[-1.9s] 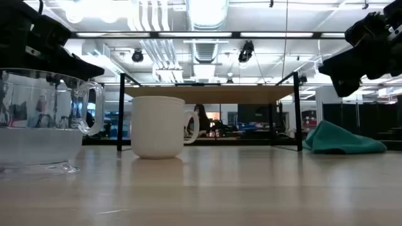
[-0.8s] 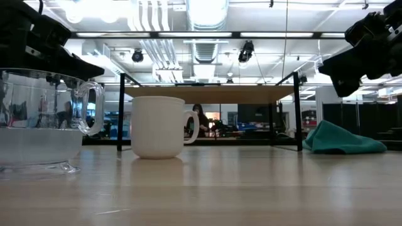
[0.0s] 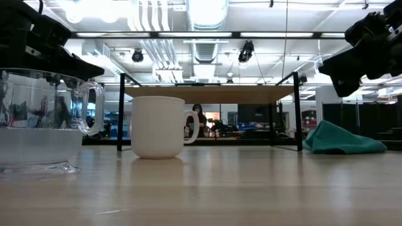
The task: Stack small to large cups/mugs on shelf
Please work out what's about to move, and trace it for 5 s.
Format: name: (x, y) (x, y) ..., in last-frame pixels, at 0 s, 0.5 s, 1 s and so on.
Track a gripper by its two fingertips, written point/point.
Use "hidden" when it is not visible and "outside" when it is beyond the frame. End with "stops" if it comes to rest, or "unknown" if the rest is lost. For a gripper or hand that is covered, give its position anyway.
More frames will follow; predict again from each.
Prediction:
robot's left gripper: (100, 78)/(100, 78) (100, 78)/(100, 78) (100, 78)/(100, 78) (101, 79)/(101, 79) (108, 18)/(108, 18) outside outside outside outside outside outside
robot's right gripper: (322, 65)/(319, 69) (322, 61)/(318, 65) (314, 65)/(312, 70) (318, 26)/(315, 32) outside outside outside outside outside outside outside

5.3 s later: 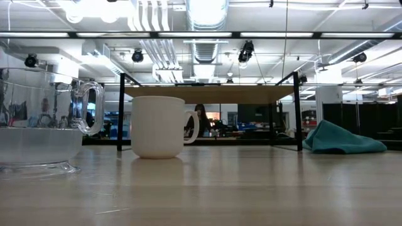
tall black cup: hidden hidden hidden hidden (362, 3) (319, 11) (276, 20) (249, 29) (246, 39) (248, 37) (248, 36)
robot's left gripper: outside outside outside outside outside outside outside (161, 13)/(161, 13) (194, 14)/(194, 14) (211, 22)/(211, 22) (211, 18)/(211, 18)
robot's right gripper: outside outside outside outside (384, 17)/(384, 17) (274, 1)/(274, 1) (268, 19)/(268, 19) (267, 24)/(267, 24) (261, 36)/(261, 36) (263, 31)/(263, 31) (263, 31)/(263, 31)

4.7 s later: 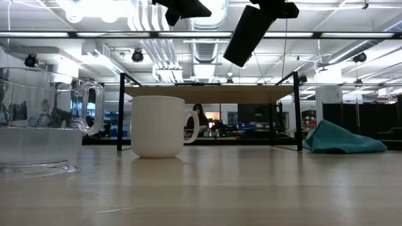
tall black cup: (248, 36) (248, 36) (247, 35) (250, 40) (253, 46) (256, 52) (260, 57) (261, 60) stops
robot's left gripper: (211, 14)/(211, 14) (211, 18)/(211, 18) (220, 24)/(223, 20) (228, 41)/(230, 38) (231, 45)/(234, 42) (236, 52)/(239, 49) (238, 62)/(241, 59) (238, 64)/(241, 62) (239, 68)/(242, 66) stops
robot's right gripper: (263, 31)/(263, 31) (263, 31)/(263, 31) (263, 30)/(263, 30) (263, 31)/(263, 31) (266, 39)/(266, 39) (268, 44)/(268, 44) (270, 48)/(270, 48) (271, 49)/(271, 49) stops

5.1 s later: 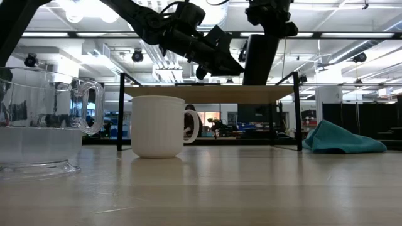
robot's left gripper: (238, 72)/(241, 69) (238, 72)/(241, 70) (238, 71)/(241, 69) (237, 71)/(240, 69) (237, 72)/(240, 69) (236, 74)/(239, 71) (218, 57)/(221, 54) (178, 29)/(178, 24) (176, 35)/(177, 27) (173, 61)/(176, 52) (172, 85)/(176, 78)
robot's right gripper: (268, 51)/(269, 51) (262, 50)/(263, 50) (257, 50)/(257, 50) (257, 51)/(258, 52) (257, 51)/(258, 52) (256, 51)/(259, 53) (260, 23)/(263, 26) outside outside (283, 9)/(283, 17) (284, 15)/(284, 22)

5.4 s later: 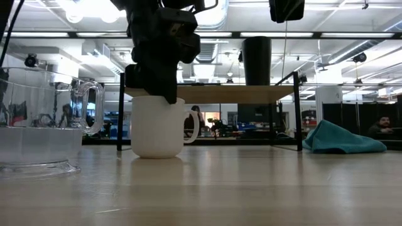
white mug: (161, 127) (161, 122) (172, 77) (192, 24) (191, 42) (202, 61) (208, 62) (211, 67) (212, 67) (215, 69) (215, 70)
robot's left gripper: (165, 107)/(170, 102) (165, 105)/(165, 104) (163, 49)/(163, 49) (188, 1)/(188, 1) (189, 23)/(189, 23) (200, 42)/(200, 42) (206, 43)/(206, 43) (208, 52)/(208, 52) (209, 51)/(209, 51) (211, 51)/(211, 49) (202, 36)/(202, 34)
robot's right gripper: (281, 14)/(282, 21) (280, 14)/(281, 21) (278, 13)/(278, 20) (278, 13)/(278, 20) (278, 1)/(278, 7) outside/(269, 2) stops

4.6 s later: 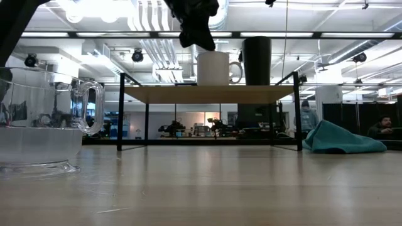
clear glass mug: (41, 121) (41, 121) (41, 121) (41, 121) (41, 121) (41, 121) (41, 121) (41, 118) (39, 103) (37, 89) (104, 23)
robot's left gripper: (212, 50)/(212, 49) (191, 31)/(191, 29) outside (105, 24)/(102, 19) (99, 34)/(92, 29) (94, 51)/(87, 47) (87, 64)/(78, 59) (89, 75)/(80, 71) (86, 93)/(77, 90) (73, 95)/(72, 95) (124, 12)/(124, 12)
robot's right gripper: (266, 0)/(268, 4) (266, 0)/(268, 4) outside/(269, 3) (263, 8)/(265, 14) outside/(270, 7) outside outside outside outside outside outside

